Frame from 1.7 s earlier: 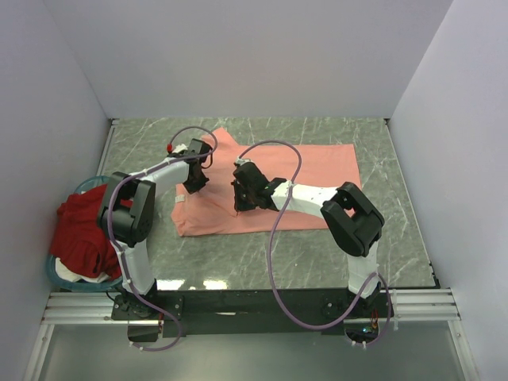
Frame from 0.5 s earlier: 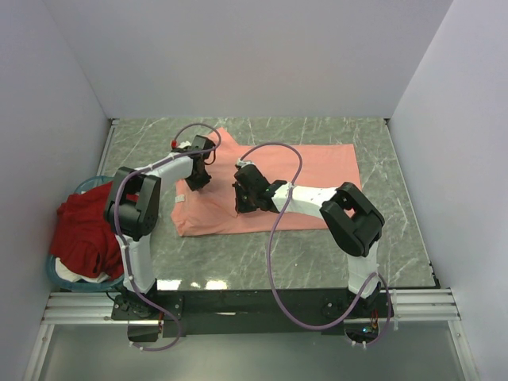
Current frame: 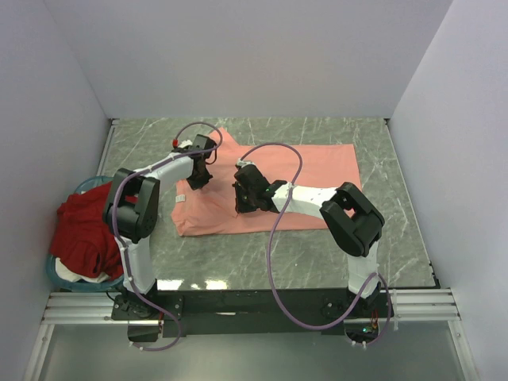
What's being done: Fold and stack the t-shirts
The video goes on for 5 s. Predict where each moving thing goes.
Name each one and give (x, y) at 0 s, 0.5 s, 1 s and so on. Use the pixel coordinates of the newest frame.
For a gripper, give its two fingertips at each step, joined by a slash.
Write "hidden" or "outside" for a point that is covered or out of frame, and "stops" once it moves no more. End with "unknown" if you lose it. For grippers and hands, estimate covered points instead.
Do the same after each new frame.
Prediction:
robot's left gripper: (200, 186)/(200, 186) (199, 184)/(201, 184) (198, 188)/(202, 185) (198, 191)/(203, 189) (201, 189)/(201, 189) (201, 179)/(201, 179) (211, 166)/(211, 166) (214, 167)/(214, 167) (214, 167)/(214, 166) (206, 171)/(220, 165) (228, 204)/(233, 201)
robot's right gripper: (237, 208)/(237, 208) (237, 208)/(237, 208) (237, 208)/(237, 208) (237, 208)/(237, 208) (237, 208)/(237, 208) (238, 202)/(238, 202) (245, 193)/(245, 193) (248, 189)/(248, 189) (250, 180)/(250, 180) (270, 175)/(282, 176) (312, 199)/(322, 204)

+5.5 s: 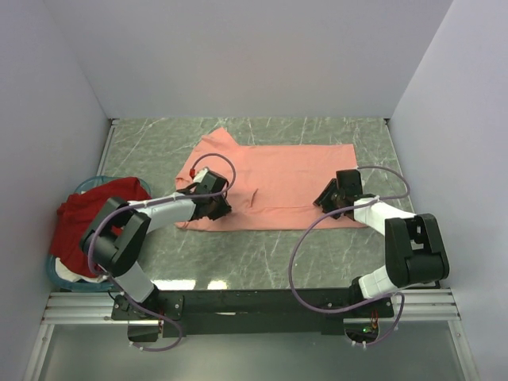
salmon pink t-shirt: (269, 185) (268, 193) (268, 201) stops
robot's left gripper: (224, 213)/(230, 210) (214, 228)/(220, 224) (204, 241)/(209, 236) (198, 149)/(208, 142) (206, 145)/(220, 143) (209, 135)/(224, 137) (221, 141)/(230, 143) (224, 140)/(224, 140) (218, 140)/(225, 141) (223, 144)/(230, 144) (230, 143)/(242, 144)
robot's right gripper: (314, 203)/(323, 210) (316, 216)/(325, 224) (319, 231)/(327, 239) (314, 201)/(322, 206) (310, 196)/(318, 200) (309, 193)/(316, 197) stops

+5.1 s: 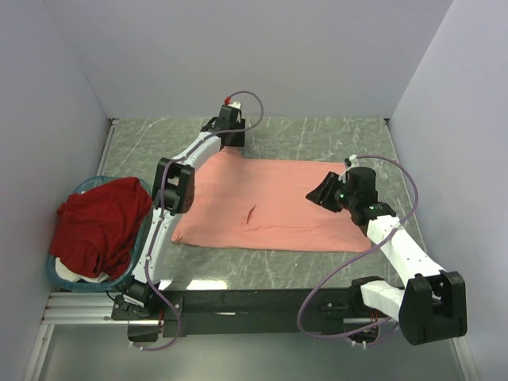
robot's left gripper: (229, 142)/(241, 143) (225, 141)/(233, 142) (227, 141)/(227, 141) (227, 136)/(227, 136) (224, 120)/(224, 120) (221, 127)/(221, 127) stops
robot's right gripper: (307, 196)/(314, 199) (305, 196)/(312, 199) (305, 196)/(312, 200) (305, 197)/(312, 200) (308, 196)/(315, 199) (329, 159)/(336, 164) (365, 157)/(370, 163) (363, 157)/(366, 162) (357, 161)/(361, 165) stops

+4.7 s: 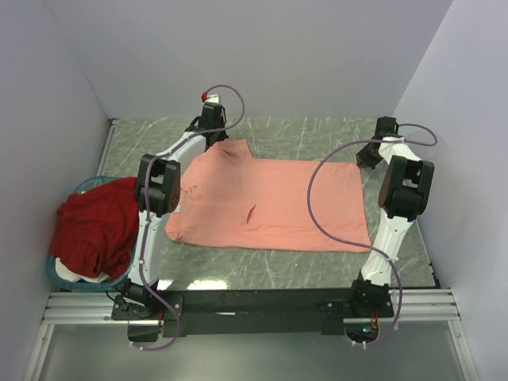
salmon pink t-shirt: (268, 201) (268, 198) (268, 201) (268, 209) (268, 215) stops
robot's left gripper: (222, 135)/(222, 135) (219, 120)/(219, 120) (213, 139)/(213, 139) (204, 168)/(204, 168) (199, 189)/(199, 189) (197, 192)/(197, 192) (195, 196)/(195, 196) (196, 203)/(196, 203) (200, 210)/(200, 210) (198, 227)/(204, 223) (198, 203)/(203, 199)
robot's right gripper: (358, 165)/(358, 165) (362, 162)/(362, 162) (363, 169)/(363, 169) (367, 182)/(367, 182) (369, 197)/(369, 197) (370, 200)/(370, 200) (370, 208)/(370, 208) (368, 210)/(370, 212) (364, 202)/(369, 210) (326, 201)/(334, 207) (306, 202)/(314, 206)

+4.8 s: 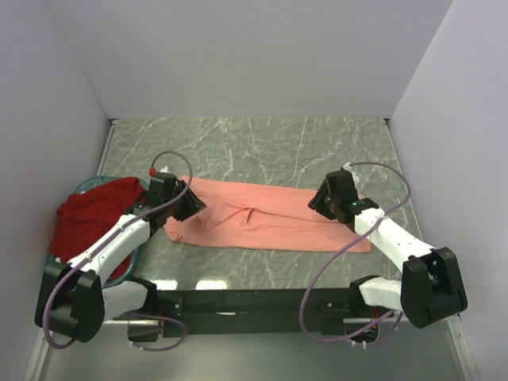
robot's left gripper: (198, 210)/(205, 205) (199, 218)/(202, 216) (202, 223)/(202, 223) (197, 206)/(198, 205) (196, 222)/(196, 222) (197, 226)/(197, 226) (194, 234)/(195, 233) (199, 208)/(204, 205) (206, 213)/(210, 211) (215, 220)/(218, 218) (219, 229)/(222, 228)

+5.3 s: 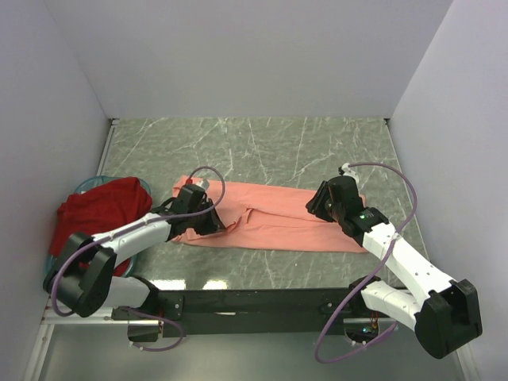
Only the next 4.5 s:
salmon pink t-shirt: (268, 217) (268, 217) (269, 217) (269, 217) (271, 214) (274, 207) stops
robot's left gripper: (222, 229)/(225, 228) (233, 216)/(235, 216) (242, 228)/(245, 227) (221, 226)/(225, 223) (209, 220)/(212, 216) (216, 181)/(218, 178) (235, 158)/(239, 156) (241, 154)/(251, 148) (231, 148)/(242, 139) (230, 227)/(238, 222)
robot's right gripper: (307, 205)/(315, 208) (307, 205)/(315, 209) (307, 207)/(315, 210) (307, 200)/(316, 203) (305, 209)/(313, 210) (282, 225)/(289, 227) (221, 224)/(227, 226) (251, 217)/(262, 218) (280, 227)/(295, 228) (297, 237)/(310, 239)

